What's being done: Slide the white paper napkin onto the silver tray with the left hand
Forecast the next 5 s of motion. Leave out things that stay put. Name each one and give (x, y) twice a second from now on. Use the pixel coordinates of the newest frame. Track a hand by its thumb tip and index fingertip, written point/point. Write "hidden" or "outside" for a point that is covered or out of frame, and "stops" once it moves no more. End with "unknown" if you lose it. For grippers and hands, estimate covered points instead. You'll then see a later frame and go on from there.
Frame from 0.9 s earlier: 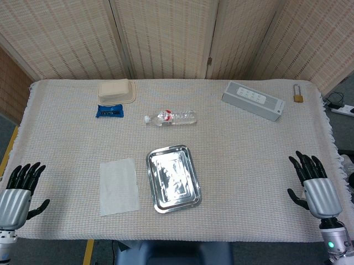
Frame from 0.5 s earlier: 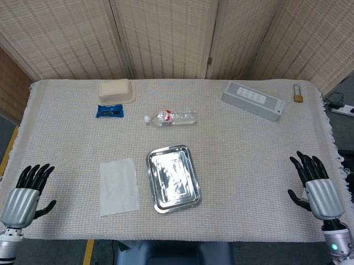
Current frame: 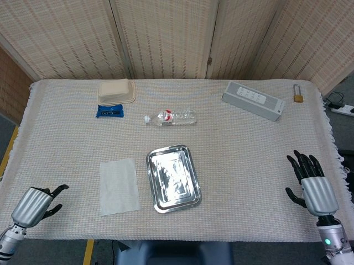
white paper napkin: (119, 187) (119, 187) (119, 187) (119, 187) (121, 185) (121, 183) (116, 169) (141, 168) (163, 185) (168, 182) (169, 179)
left robot hand: (61, 205)/(68, 187) (80, 207)/(85, 196) (91, 203)/(96, 192) (101, 201)/(107, 190) (106, 201)/(112, 191) (105, 199)/(111, 190) (100, 182)/(105, 173) (124, 183)/(130, 176) (152, 194)/(158, 188) (158, 191)/(164, 186) (159, 187)/(166, 181)
right robot hand: (287, 188)/(287, 156) (284, 189)/(285, 156) (288, 188)/(290, 154) (293, 187)/(297, 153) (295, 187)/(300, 153) (294, 187)/(298, 153) (291, 190)/(295, 156) (296, 190)/(302, 155) (319, 187)/(337, 150) stops

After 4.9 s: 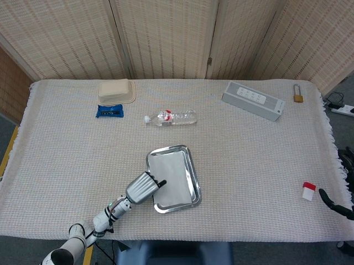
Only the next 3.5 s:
left robot hand: (159, 188)/(166, 182) (159, 186)/(165, 179) (156, 188)/(167, 177) (152, 190)/(168, 175) (149, 195)/(157, 186) (150, 197)/(156, 190) (152, 199)/(158, 192) (154, 197)/(160, 189)
right robot hand: (320, 189)/(339, 152) (319, 190)/(337, 153) (316, 191)/(333, 154) (313, 192)/(328, 155) (310, 192)/(325, 156) (310, 192)/(325, 156) (311, 191)/(326, 155) (313, 190)/(329, 154)

